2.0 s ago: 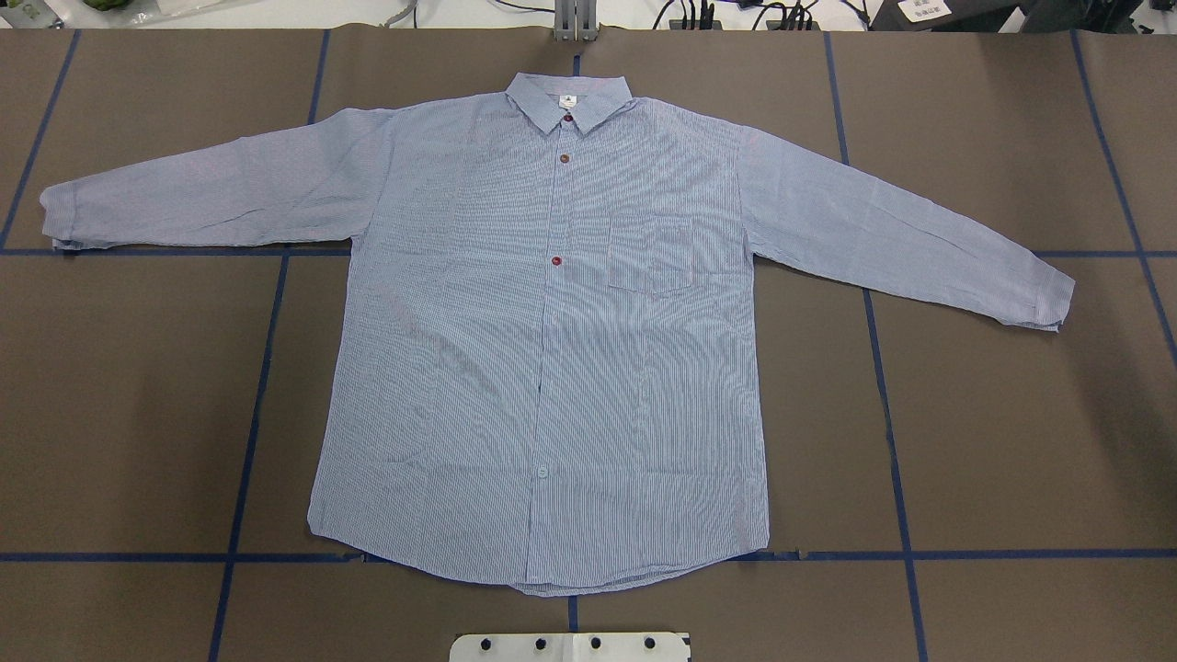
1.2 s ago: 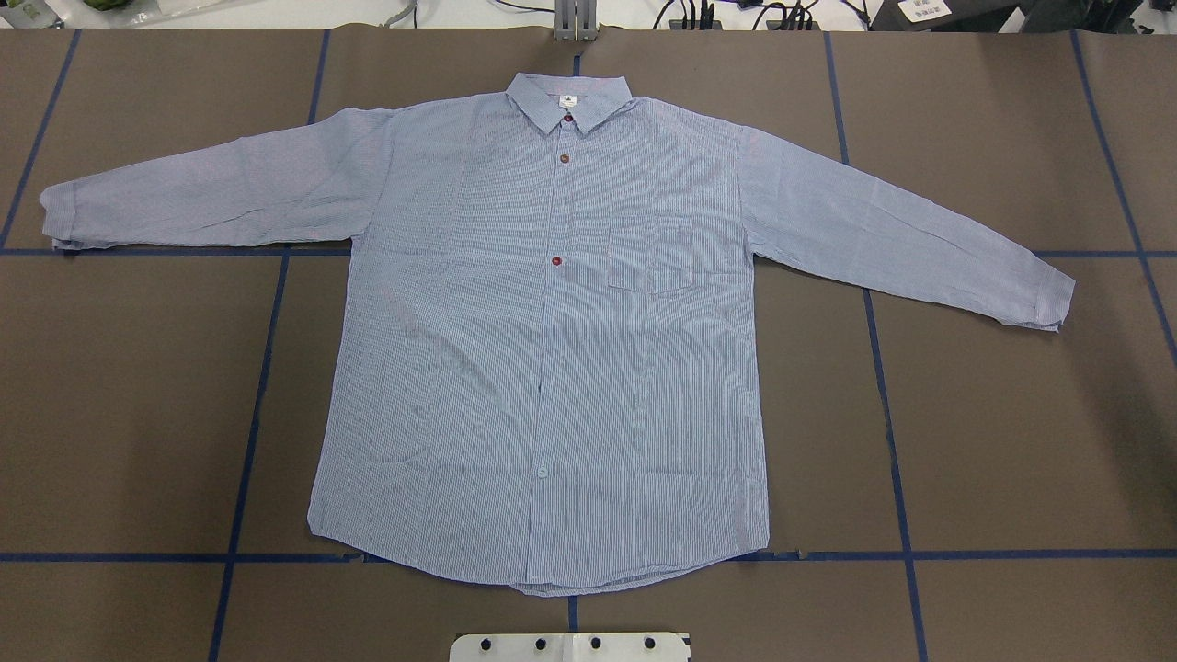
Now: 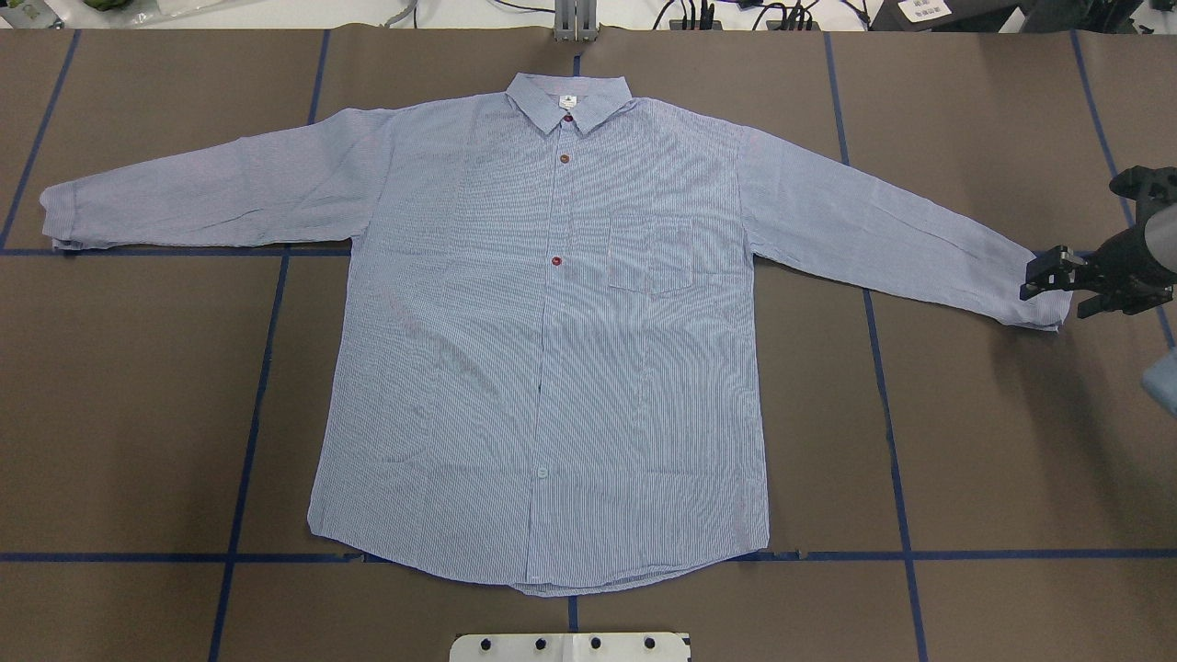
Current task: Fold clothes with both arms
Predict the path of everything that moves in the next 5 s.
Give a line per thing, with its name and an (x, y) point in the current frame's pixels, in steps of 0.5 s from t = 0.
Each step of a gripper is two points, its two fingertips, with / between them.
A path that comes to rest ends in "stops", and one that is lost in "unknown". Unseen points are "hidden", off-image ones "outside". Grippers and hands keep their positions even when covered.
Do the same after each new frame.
light blue striped shirt: (550, 313) (549, 313) (546, 313) (542, 313) (534, 313) (521, 314) (512, 316) stops
robot's right gripper: (1024, 294)/(1080, 310) (1034, 313)/(1083, 330) (1041, 318)/(1056, 324) (1018, 281)/(1019, 281) (872, 215)/(873, 215) (653, 174)/(654, 175) (517, 168)/(518, 168) (471, 180)/(472, 180) (454, 188)/(454, 188) (427, 186)/(460, 204) (418, 174)/(482, 213)

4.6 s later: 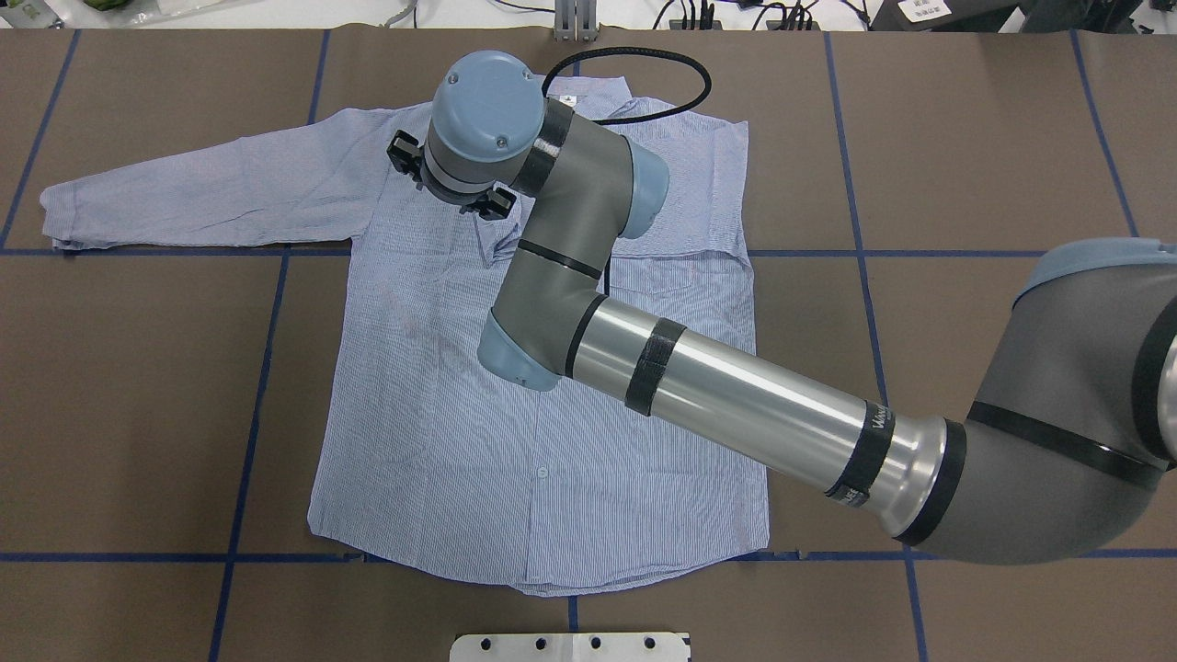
light blue striped shirt: (509, 320) (509, 320) (509, 320) (509, 320) (509, 320) (509, 320) (511, 320) (521, 324) (531, 328) (547, 337) (550, 342)
robot's left gripper: outside outside outside/(33, 222) (13, 224)/(67, 219) (27, 227)/(68, 224) (40, 229)/(71, 228) (67, 218)/(68, 218) (130, 150)/(130, 150) (318, 127)/(318, 127) (533, 146)/(534, 146) (627, 199)/(628, 198)
robot's right gripper: (419, 183)/(462, 208) (435, 178)/(499, 217) (481, 192)/(544, 232) (504, 189)/(565, 229) (514, 189)/(574, 229) (513, 191)/(573, 231) (513, 191)/(573, 231) (563, 202)/(622, 238) (680, 188)/(738, 222) (757, 183)/(815, 214) (776, 182)/(834, 214)

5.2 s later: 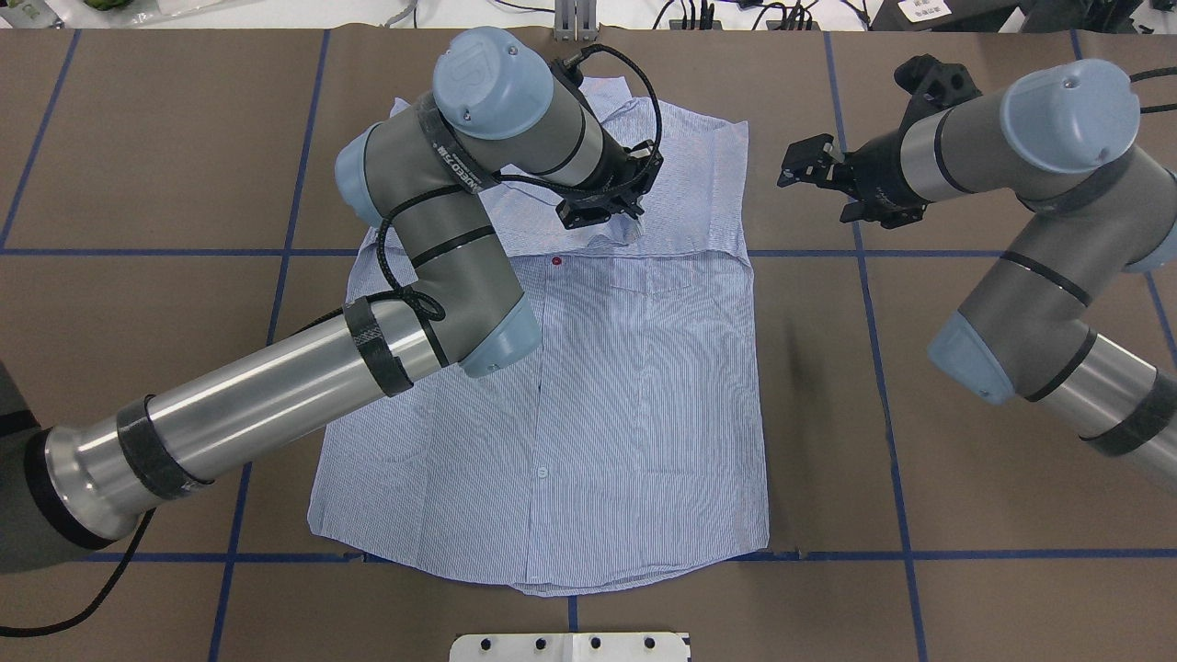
robot's left gripper: (636, 210)/(637, 210) (637, 222)/(671, 198) (547, 259)/(608, 217) (463, 287)/(524, 253) (446, 289)/(505, 257) (441, 290)/(500, 258) (440, 291)/(499, 259) (439, 291)/(498, 258) (437, 289)/(496, 257) (387, 320)/(447, 288) (294, 423)/(356, 398)
robot's right gripper: (783, 181)/(840, 213) (796, 191)/(854, 223) (728, 285)/(785, 323) (689, 449)/(746, 493) (719, 505)/(772, 546) (735, 509)/(785, 547) (744, 519)/(778, 545) (739, 522)/(780, 553) (749, 540)/(757, 547) (752, 540)/(753, 540) (759, 543)/(760, 544)

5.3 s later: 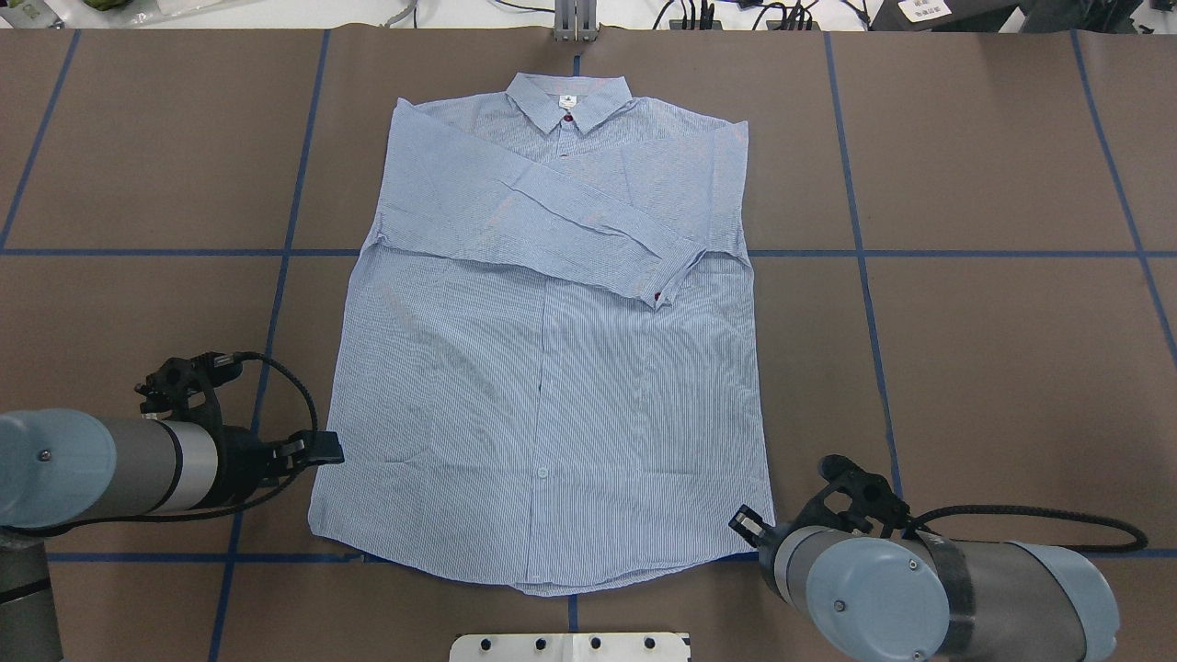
light blue striped shirt: (550, 344) (550, 344) (550, 344) (550, 344) (553, 346) (559, 353) (562, 353) (556, 330) (555, 303) (557, 272) (556, 253)
robot's left gripper: (280, 472)/(341, 451) (293, 506)/(346, 490) (299, 517)/(344, 504) (316, 522)/(338, 515) (329, 523)/(330, 523) (338, 541)/(339, 541) (342, 542)/(343, 542) (334, 469)/(335, 469) (306, 397)/(306, 396) (305, 351)/(306, 350) (301, 295)/(301, 294)
robot's right gripper: (765, 544)/(766, 544) (766, 545)/(767, 545) (766, 545)/(766, 545) (762, 545)/(763, 545) (762, 544)/(762, 545) (783, 544)/(783, 544) (798, 535)/(799, 535) (780, 467)/(780, 468) (787, 410)/(788, 411) (807, 341)/(808, 342) (806, 305)/(807, 305)

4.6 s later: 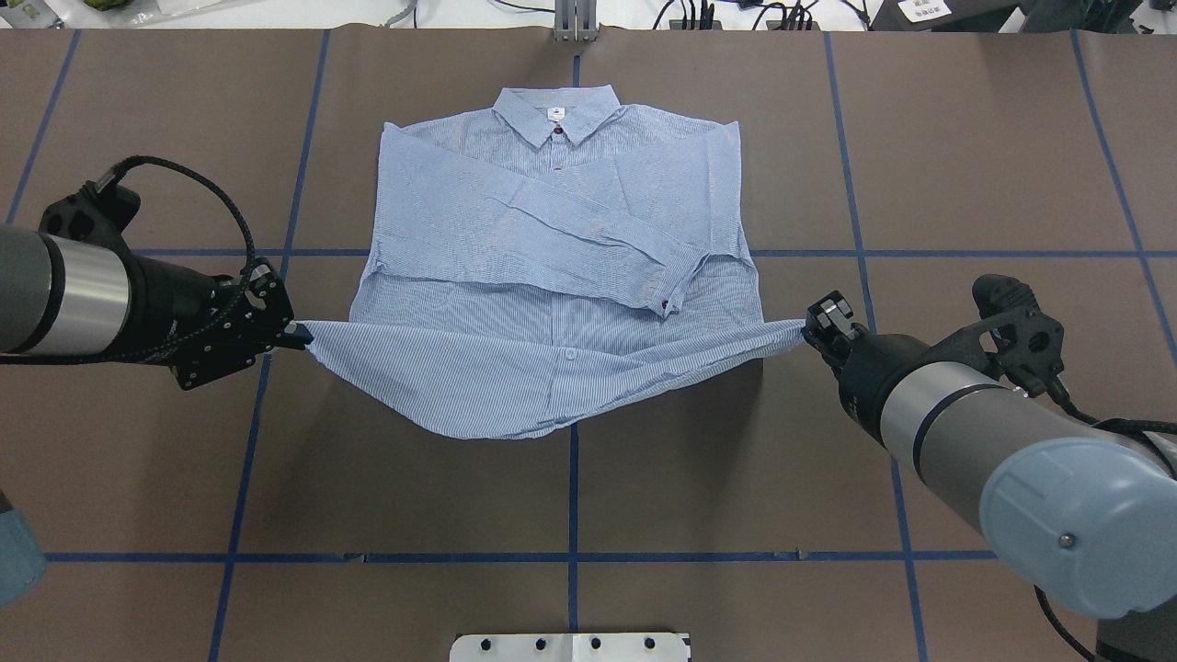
light blue striped shirt: (557, 265) (556, 249) (555, 242) (555, 235) (554, 226) (554, 218) stops
robot's left gripper: (305, 336)/(306, 335) (301, 286)/(301, 285) (312, 246)/(312, 246) (336, 198)/(336, 198) (346, 161)/(346, 161) (359, 139)/(360, 138) (366, 129)/(367, 128) (369, 129)/(370, 128) stops
robot's right gripper: (811, 329)/(812, 329) (795, 298)/(795, 299) (778, 238)/(778, 239) (779, 189)/(780, 190) (760, 165)/(761, 166) (756, 159)/(756, 160) (745, 151)/(745, 152) (743, 143)/(744, 143) (742, 124)/(743, 125) (747, 128)/(747, 129) (738, 121)/(742, 129)

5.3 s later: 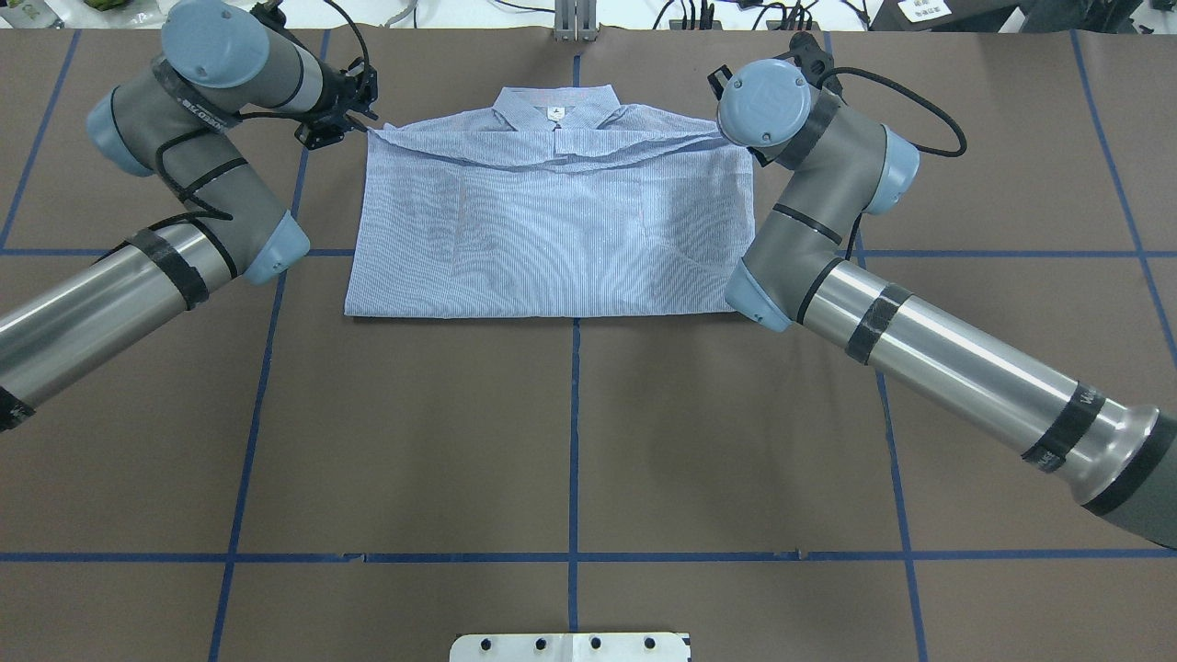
light blue striped shirt: (554, 211) (554, 211) (554, 211) (554, 211) (554, 211) (554, 211) (577, 249) (645, 355) (701, 443) stops
robot's left gripper: (361, 119)/(370, 109) (344, 118)/(354, 107) (336, 124)/(346, 113) (332, 126)/(341, 116) (321, 128)/(330, 118) (314, 130)/(324, 119) (323, 124)/(332, 114) (326, 178)/(337, 166) (360, 294)/(375, 278) (411, 377)/(432, 350) (438, 422)/(464, 392)
robot's right gripper: (729, 108)/(741, 128) (738, 191)/(757, 221) (756, 264)/(774, 295) (745, 294)/(763, 327) (746, 291)/(759, 316) (753, 285)/(753, 286) (757, 355)/(758, 356) (809, 588)/(810, 589) outside (794, 475)/(852, 547) (774, 354)/(823, 424)

